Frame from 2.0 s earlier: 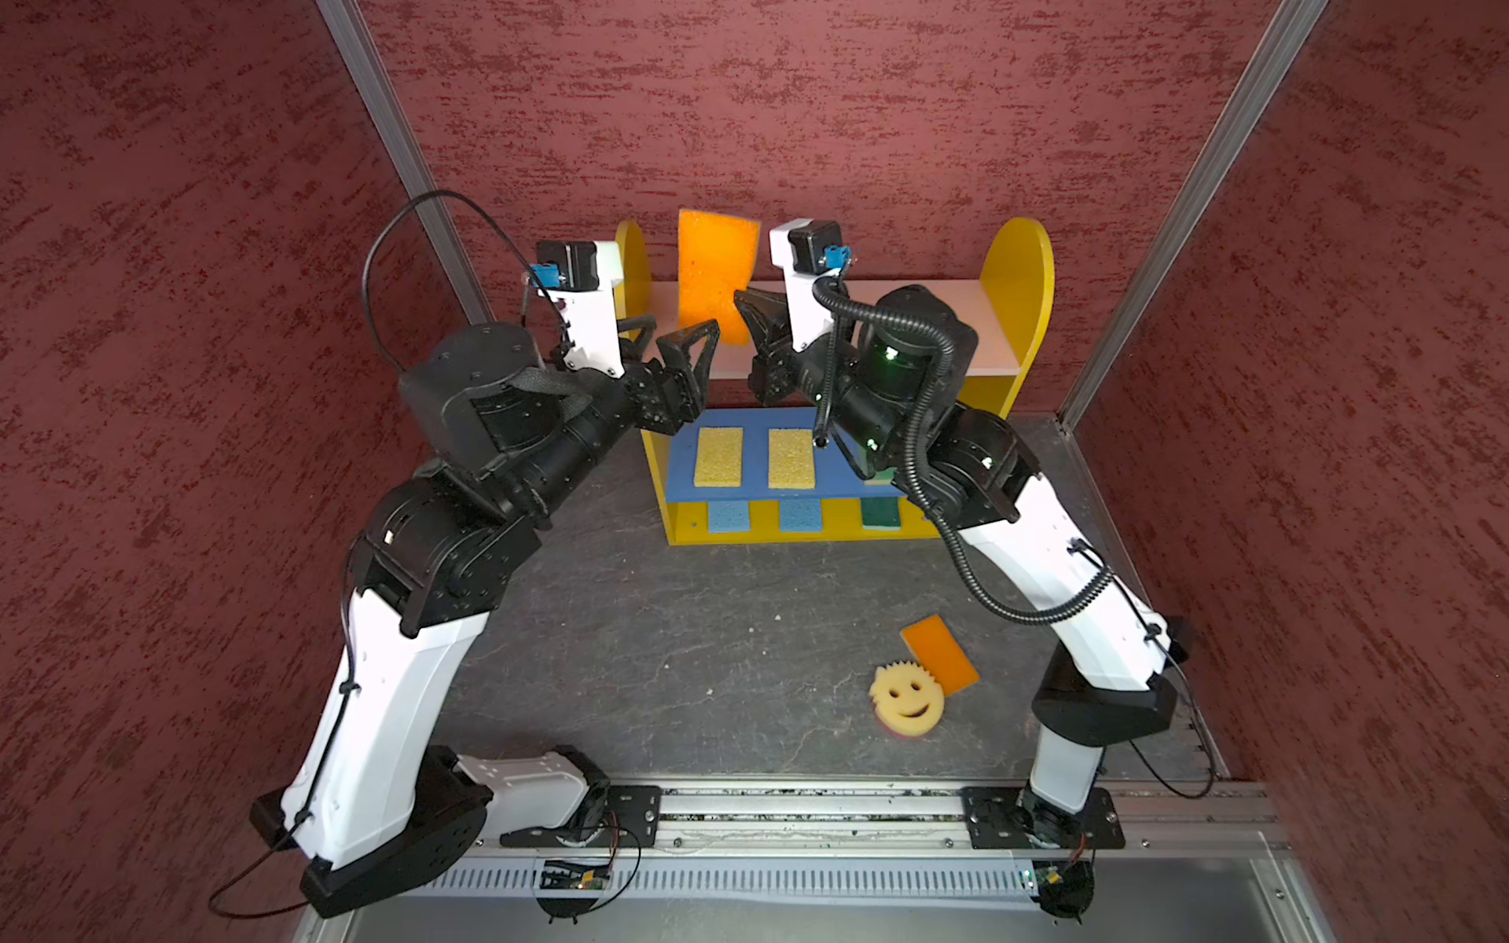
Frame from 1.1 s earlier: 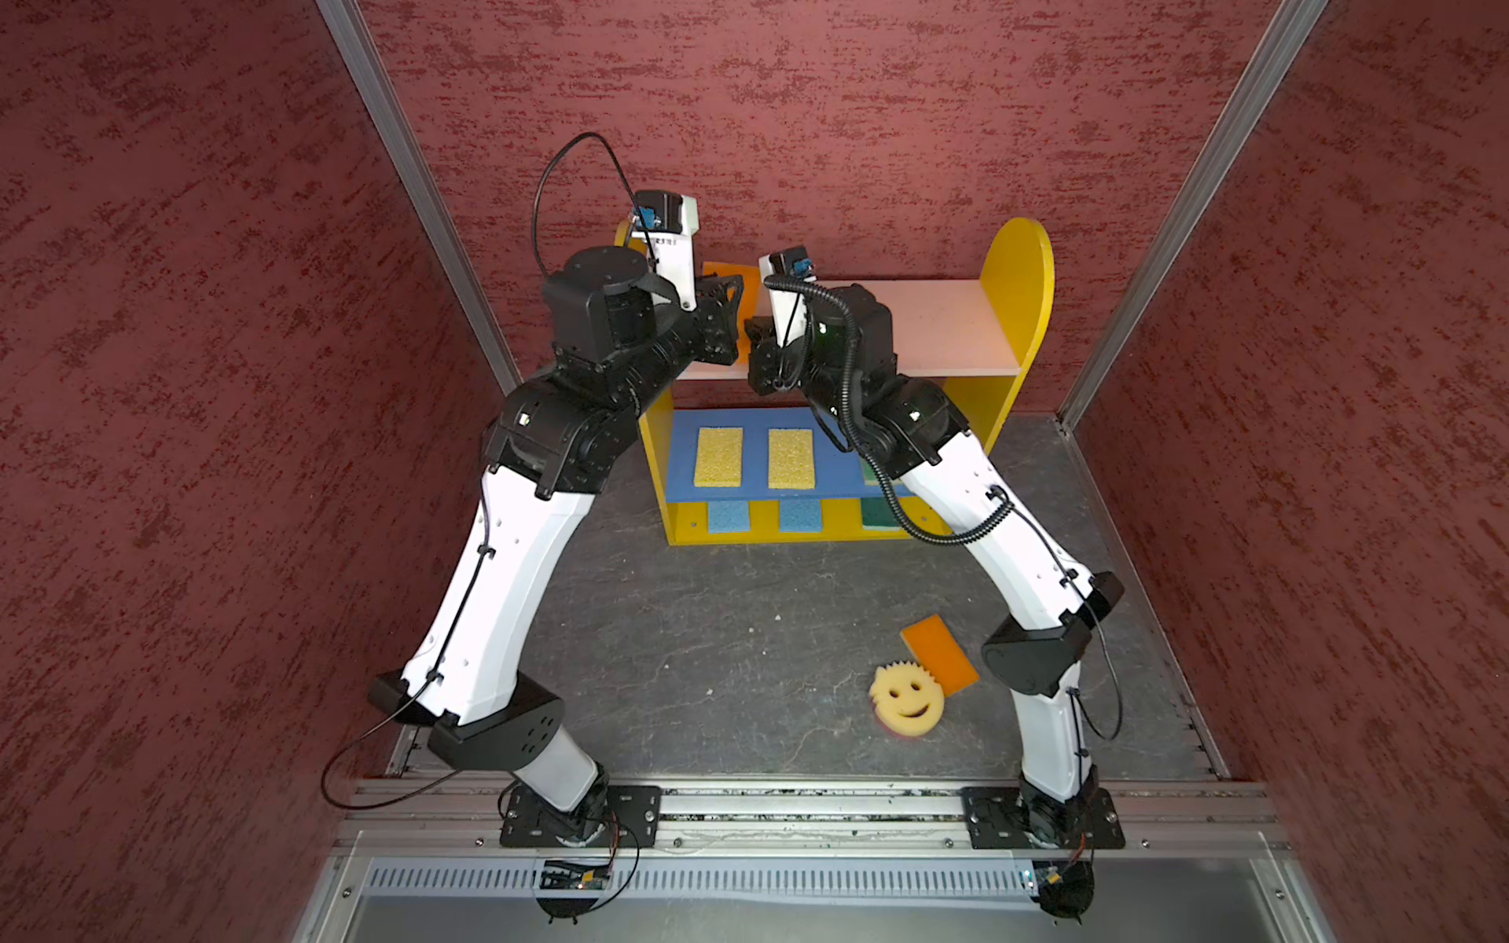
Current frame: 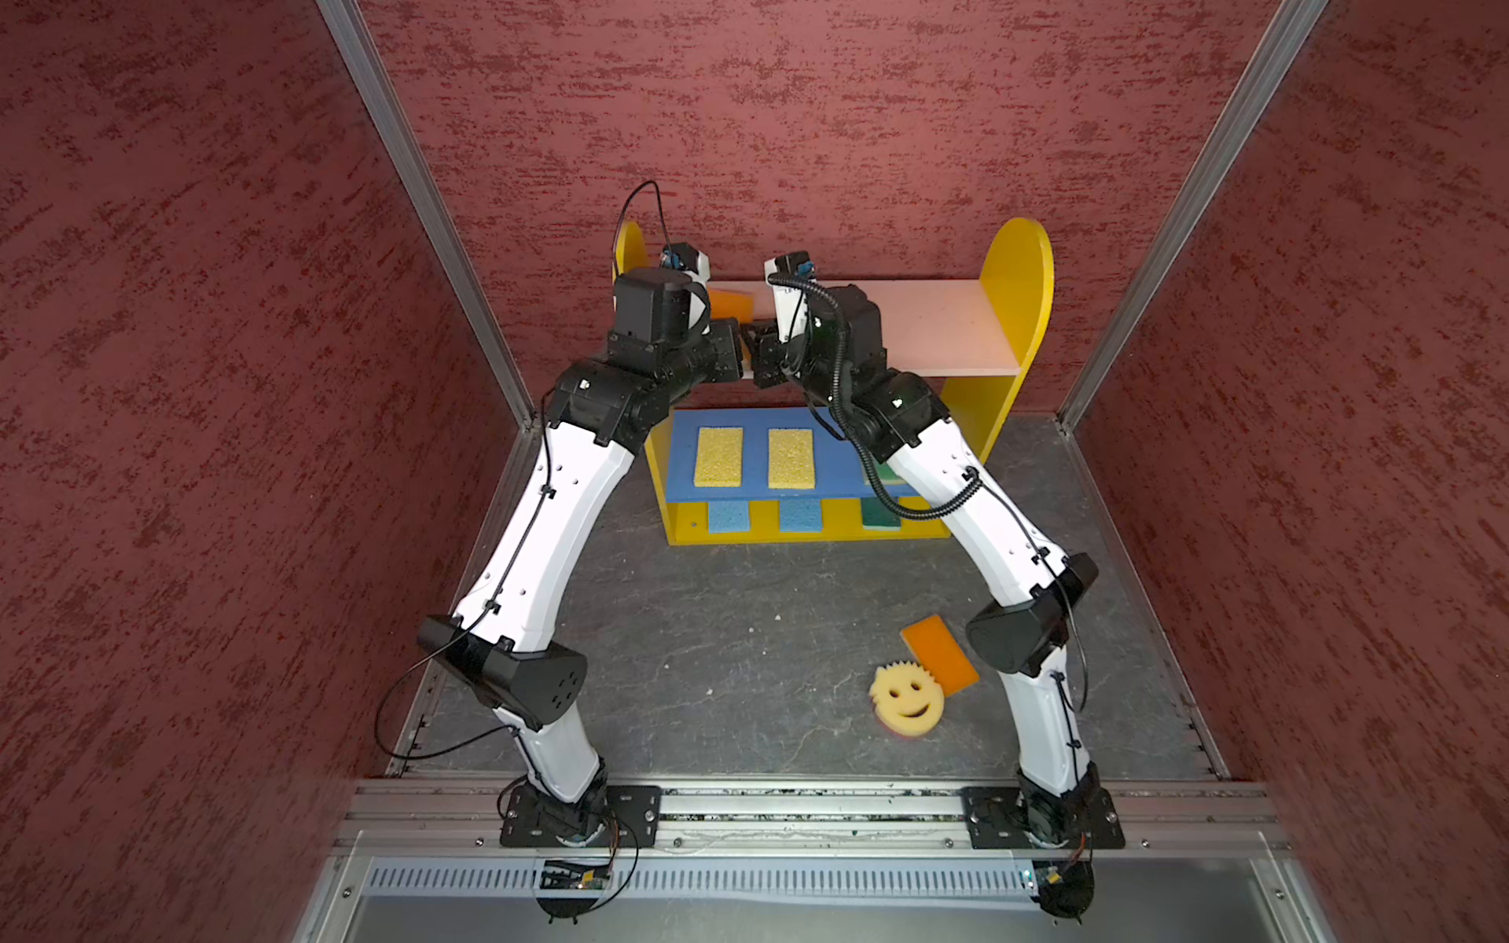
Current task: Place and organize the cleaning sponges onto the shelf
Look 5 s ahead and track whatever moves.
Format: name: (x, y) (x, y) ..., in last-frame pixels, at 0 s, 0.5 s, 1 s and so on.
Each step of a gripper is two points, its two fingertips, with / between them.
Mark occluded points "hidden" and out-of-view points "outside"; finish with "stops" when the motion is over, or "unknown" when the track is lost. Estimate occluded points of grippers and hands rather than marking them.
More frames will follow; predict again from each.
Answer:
robot's left gripper: (728, 333)/(729, 333) (725, 334)/(726, 334) (705, 329)/(728, 325) (682, 327)/(702, 322) (688, 340)/(707, 335) (694, 352)/(711, 347) (682, 354)/(702, 348) (682, 352)/(701, 346) (684, 350)/(703, 345) (681, 351)/(707, 343) (655, 328)/(691, 317)

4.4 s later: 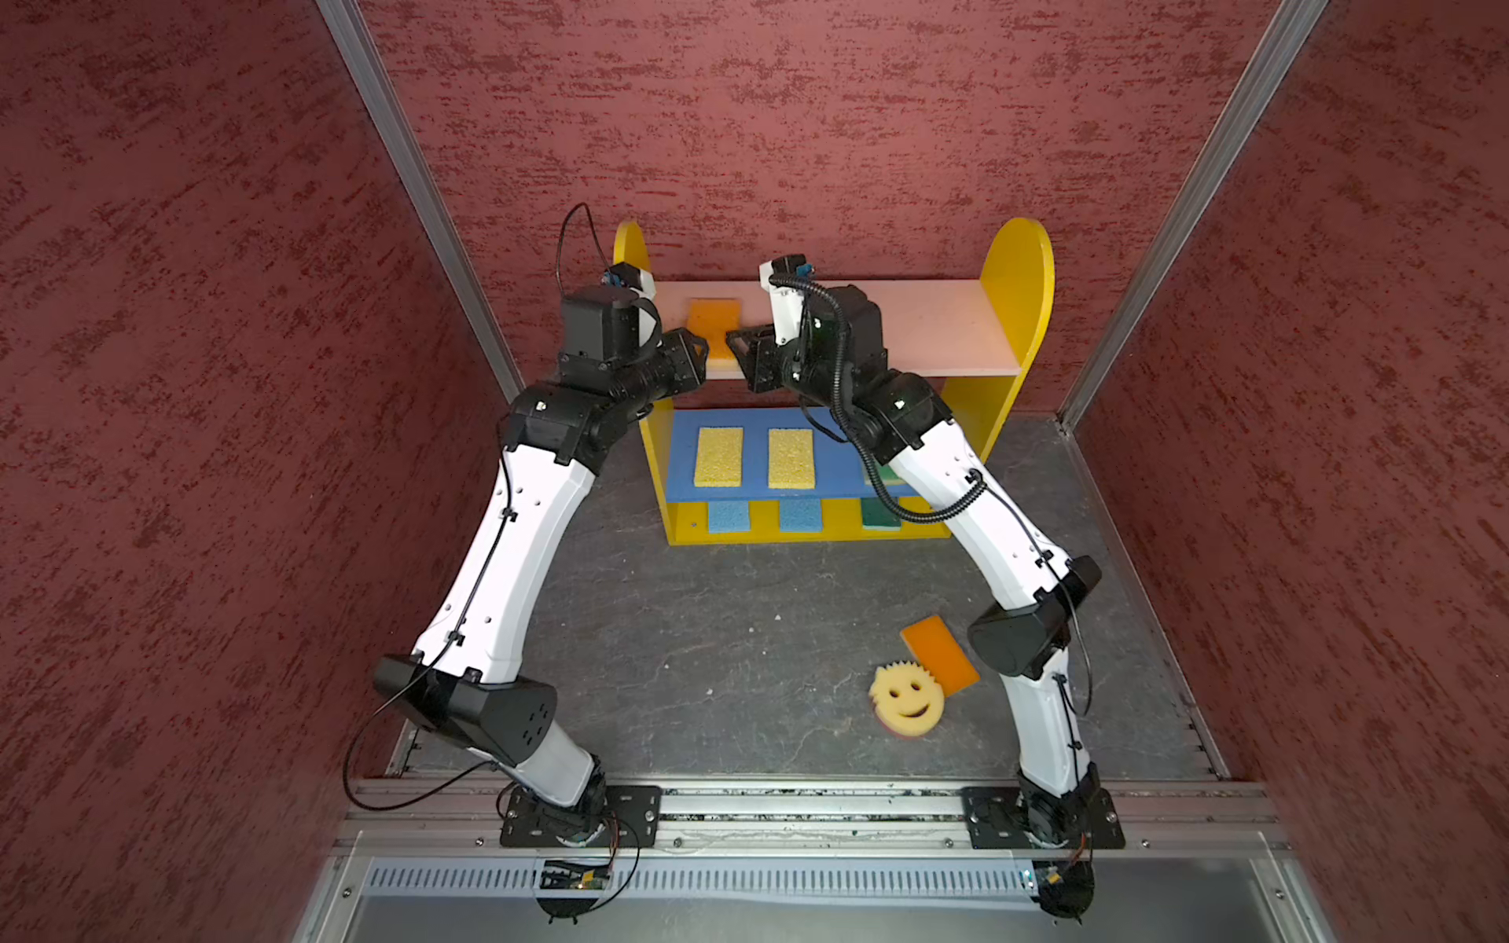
orange rectangular sponge: (938, 653) (938, 653) (938, 653) (938, 653) (938, 653) (938, 653) (866, 653) (795, 661) (754, 673) (747, 684) (742, 684)
round yellow smiley sponge: (905, 698) (905, 698) (905, 698) (905, 698) (905, 698) (905, 698) (866, 710) (841, 717) stops
robot's left gripper: (682, 351)/(706, 344) (665, 332)/(699, 321) (592, 379)/(631, 369) (578, 553)/(618, 538) (607, 599)/(649, 581) (616, 591)/(657, 572) (619, 592)/(660, 573) (627, 599)/(667, 579) (641, 610)/(681, 590) stops
robot's right gripper: (733, 333)/(747, 331) (738, 329)/(754, 325) (777, 318)/(797, 315) (764, 526)/(785, 517) (859, 599)/(904, 597) (909, 628)/(952, 637) (841, 621)/(876, 625) (720, 664)/(752, 651) (783, 648)/(815, 631) (774, 663)/(796, 652) (759, 672)/(785, 659)

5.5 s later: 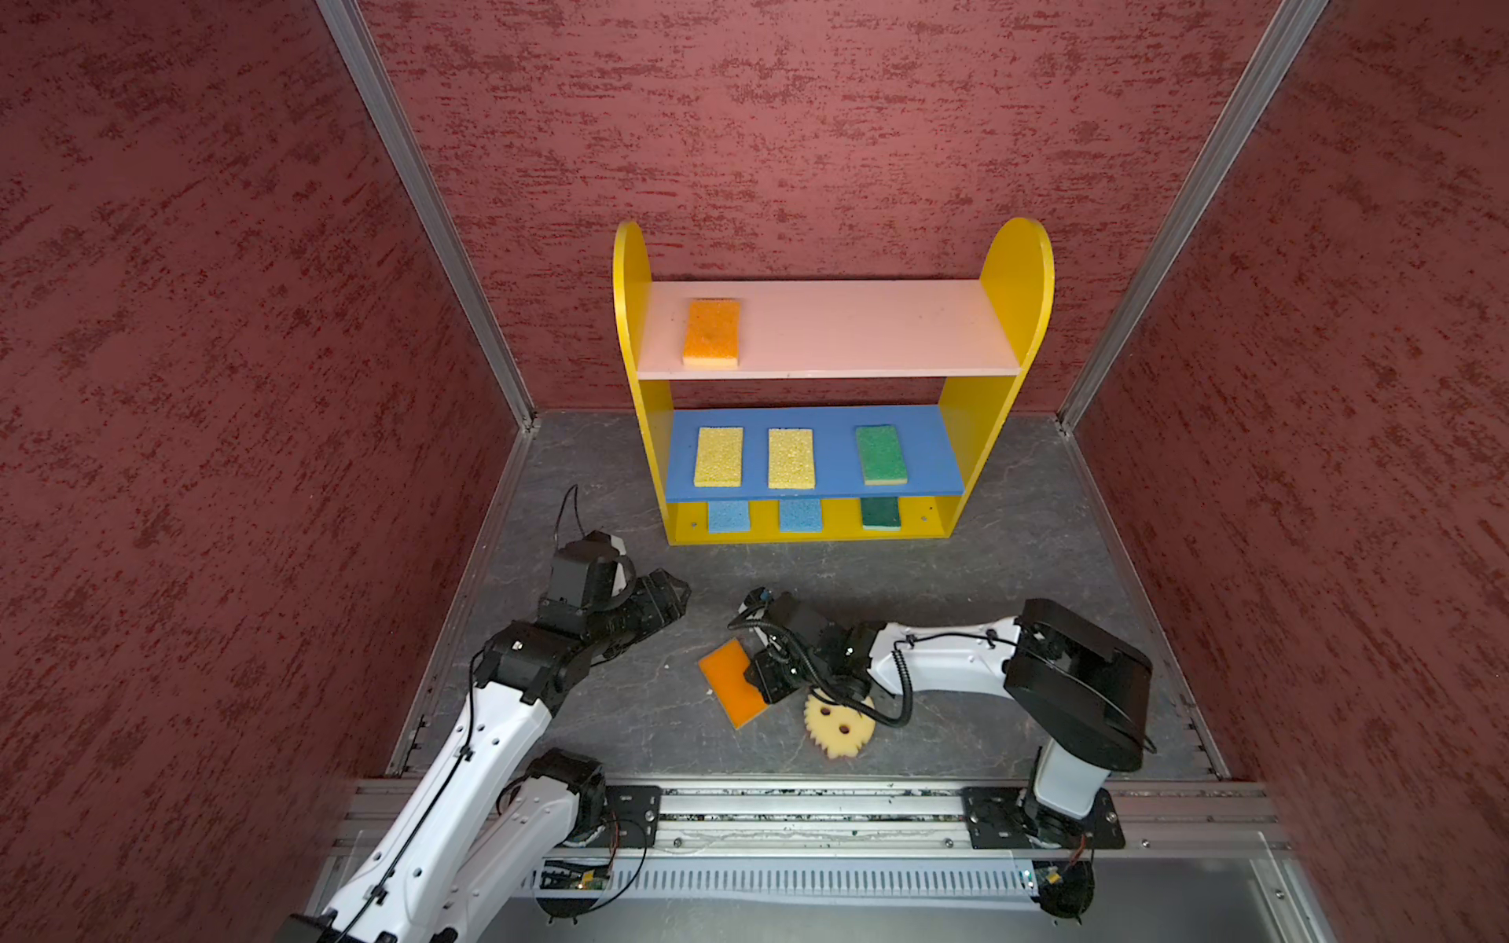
orange rectangular sponge: (736, 684) (729, 611) (788, 417) (793, 366) (798, 330) stops
robot's left gripper: (649, 613)/(688, 589) (667, 600)/(702, 584) (679, 583)/(718, 573) (672, 580)/(712, 570) stops
robot's right gripper: (747, 676)/(751, 674) (741, 604)/(741, 603) (808, 410)/(808, 410) (817, 337)/(817, 337) (821, 327)/(821, 327) (824, 324)/(824, 324) (822, 323)/(833, 323) (822, 320)/(842, 320) (842, 318)/(842, 318) (777, 374)/(777, 374) (781, 351)/(781, 351)

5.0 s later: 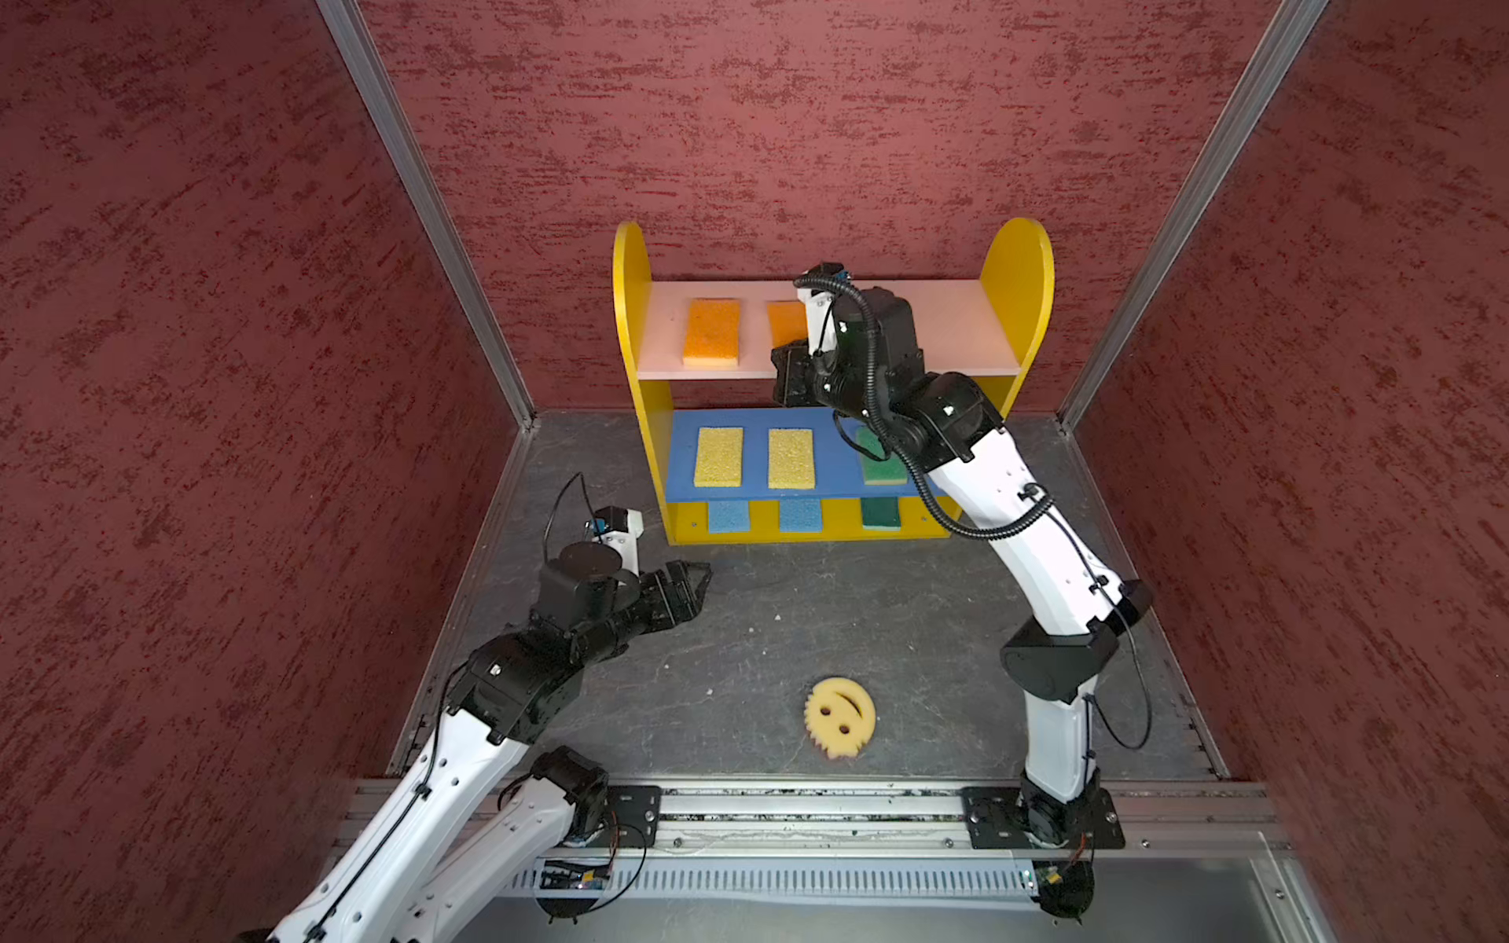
robot's left gripper: (666, 580)/(710, 570) (665, 581)/(709, 570) (665, 581)/(709, 570) (660, 580)/(704, 570) (649, 593)/(693, 585) (666, 605)/(711, 604) (678, 614)/(721, 613) (711, 536)/(715, 535) (704, 418)/(713, 416) (731, 375)/(732, 375) (723, 359)/(724, 359)
robot's right gripper: (779, 351)/(779, 351) (785, 352)/(785, 352) (787, 350)/(787, 350) (904, 318)/(904, 318) (877, 366)/(879, 366) (873, 360)/(902, 366) (913, 509)/(964, 519) (923, 522)/(923, 522) (915, 582)/(934, 584) (914, 586)/(940, 585) (911, 594)/(938, 592)

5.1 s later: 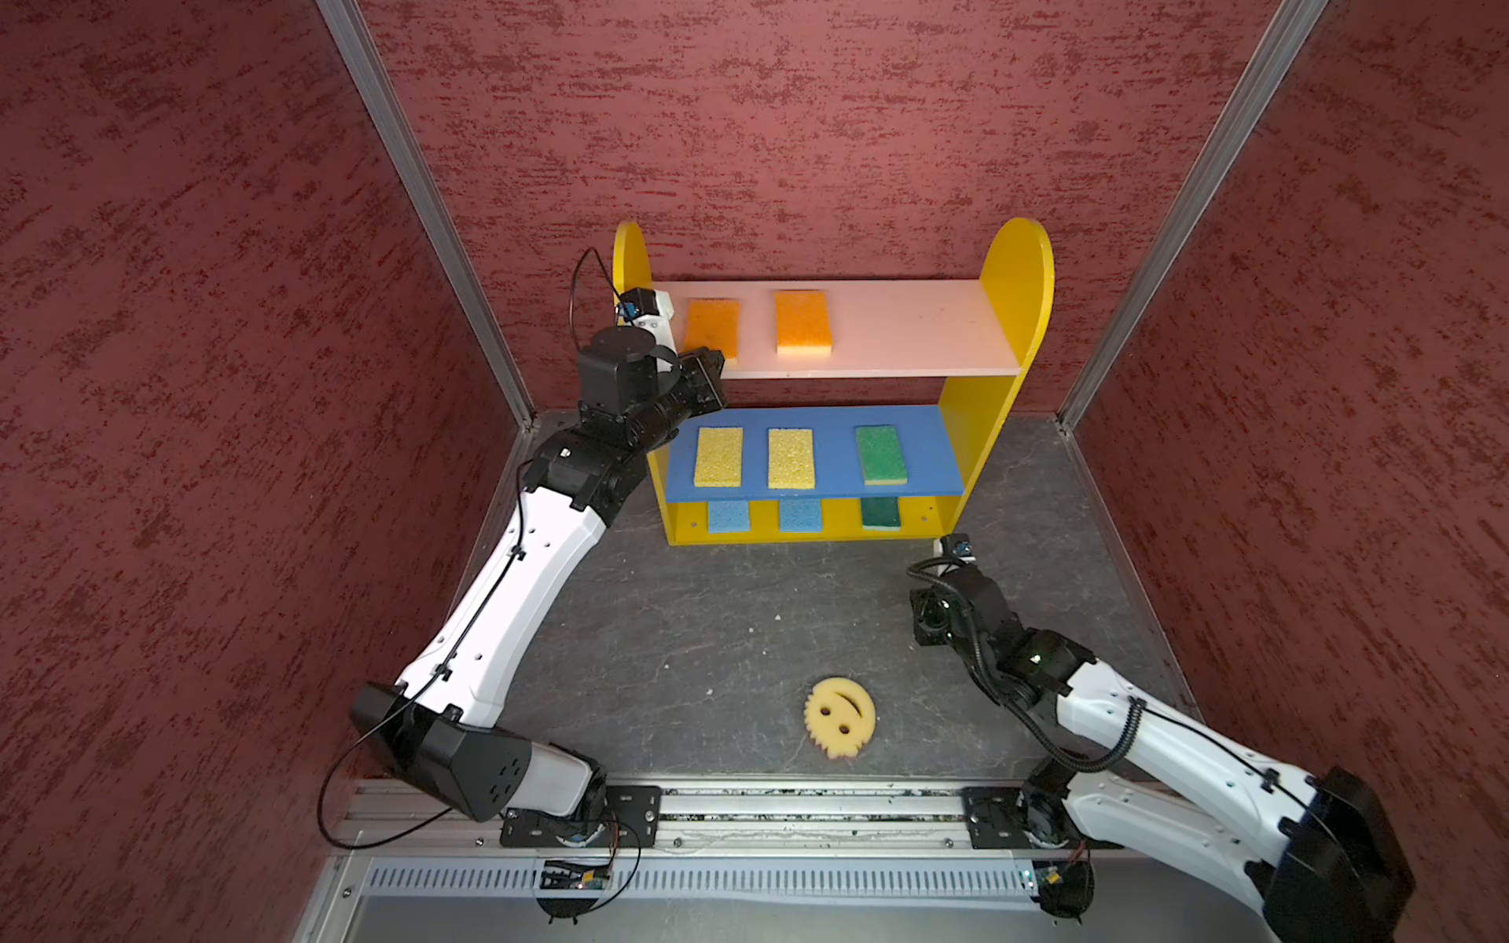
round yellow smiley sponge: (839, 717) (839, 717) (839, 717) (839, 717) (832, 718) (820, 721) (804, 714) (815, 684) (826, 654) (832, 639) (835, 638)
robot's left gripper: (718, 355)/(719, 355) (716, 353)/(717, 353) (689, 381)/(719, 373) (625, 479)/(670, 472) (647, 556)/(695, 548) (642, 574)/(690, 564) (642, 584)/(688, 572) (663, 603)/(704, 593) (713, 622)/(759, 626) (769, 633)/(817, 642) (821, 636)/(849, 642)
robot's right gripper: (911, 594)/(938, 593) (910, 595)/(938, 593) (891, 603)/(947, 600) (875, 648)/(908, 648) (838, 698)/(874, 694) (830, 692)/(866, 689) (811, 695)/(835, 692) (821, 669)/(821, 669) (841, 627)/(841, 627) stops

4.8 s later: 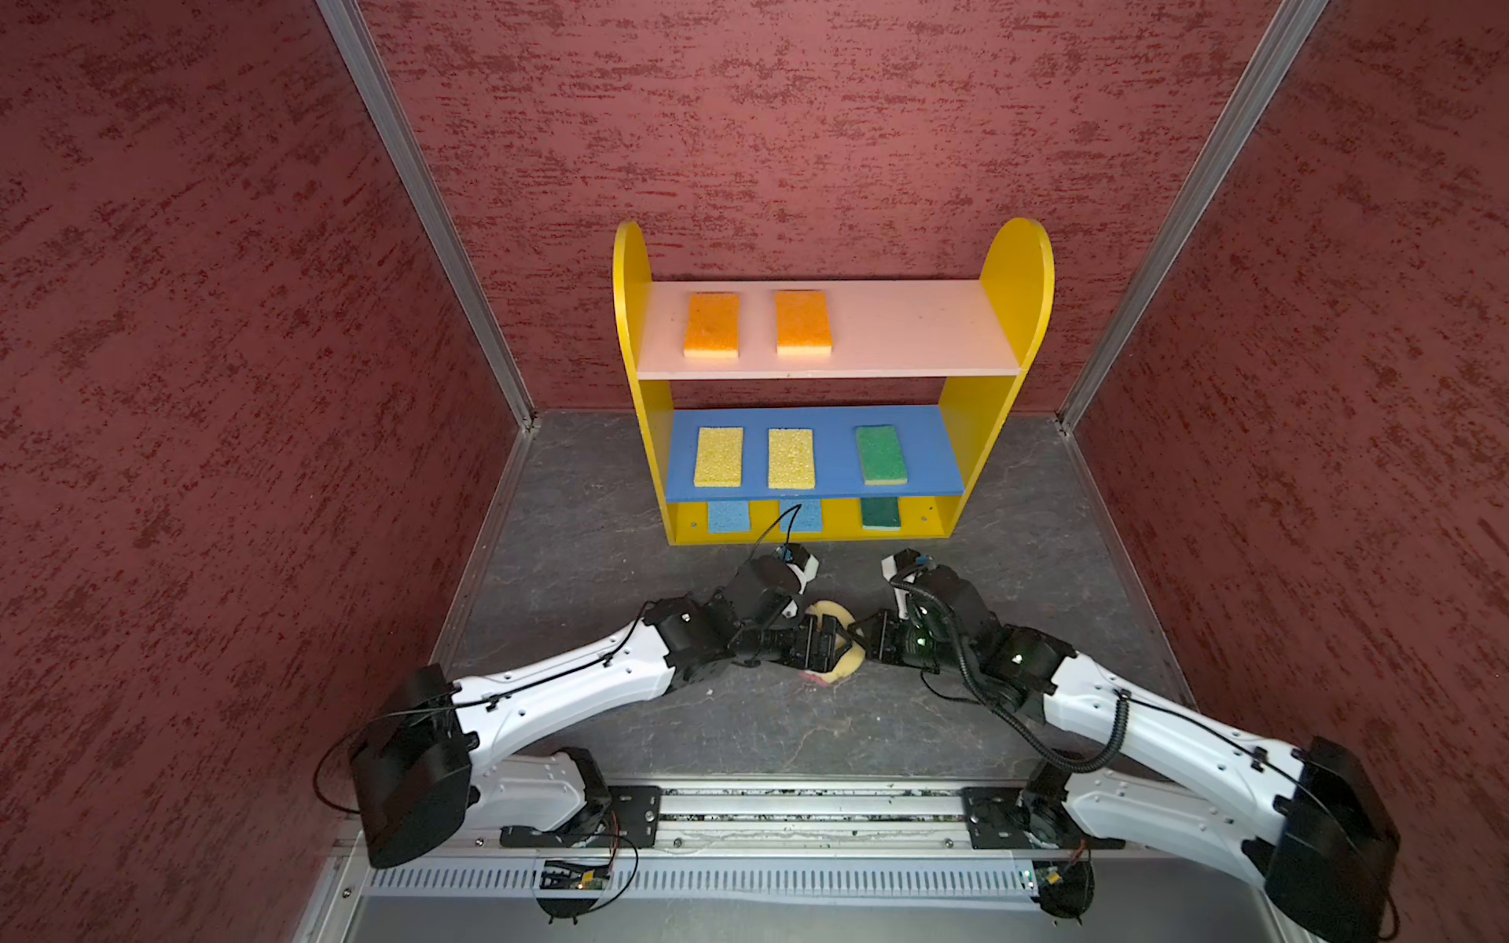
round yellow smiley sponge: (832, 644) (839, 629) (840, 595) (831, 586) (822, 582) (817, 573) (831, 530) (882, 450) (907, 350) (888, 330) (903, 328)
robot's left gripper: (803, 632)/(850, 642) (834, 627)/(849, 630) (842, 593)/(854, 595) (834, 581)/(842, 585) (824, 579)/(832, 583) (821, 573)/(837, 579) (767, 545)/(796, 549) (694, 537)/(730, 534) (669, 543)/(711, 547) (661, 550)/(705, 552) (648, 545)/(690, 541)
robot's right gripper: (848, 631)/(849, 631) (843, 627)/(862, 632) (852, 595)/(875, 598) (847, 551)/(858, 544) (828, 546)/(832, 543) (820, 543)/(820, 543) (845, 497)/(848, 497) (913, 420)/(917, 421) (968, 328)/(973, 331) (924, 304)/(930, 307) (947, 308)/(958, 316)

